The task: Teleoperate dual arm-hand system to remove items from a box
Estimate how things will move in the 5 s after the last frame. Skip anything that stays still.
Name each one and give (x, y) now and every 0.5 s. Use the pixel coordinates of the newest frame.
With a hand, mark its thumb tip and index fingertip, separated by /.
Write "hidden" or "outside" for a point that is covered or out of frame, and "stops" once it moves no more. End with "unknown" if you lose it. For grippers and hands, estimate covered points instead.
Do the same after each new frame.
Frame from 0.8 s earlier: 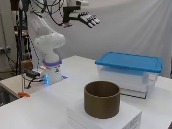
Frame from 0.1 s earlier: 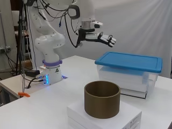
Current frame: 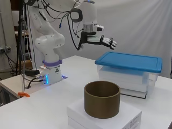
blue plastic lid: (131, 61) (131, 62) (137, 56) (137, 49) (114, 47) (87, 46) (87, 66) (88, 71) stops
red snack packet: hidden hidden hidden (125, 66) (125, 66) (125, 66) (125, 66) (125, 66) (125, 66) (125, 66) (124, 56)
five-fingered robot hand: (103, 43)/(116, 44) (101, 56)/(117, 53) (107, 46)/(122, 42) (113, 35)/(124, 30) (106, 30)/(112, 24) (87, 23)/(94, 20) (86, 22)/(99, 18) (109, 40)/(124, 42) (120, 53)/(137, 53) (117, 55)/(136, 60) (122, 54)/(136, 54)

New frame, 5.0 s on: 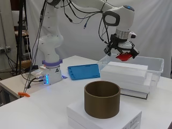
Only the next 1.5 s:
red snack packet: (124, 56) (91, 53) (95, 78) (99, 98)
five-fingered robot hand: (122, 54)/(136, 54) (90, 50)/(103, 51) (98, 59)/(114, 58) (105, 66)/(122, 64)

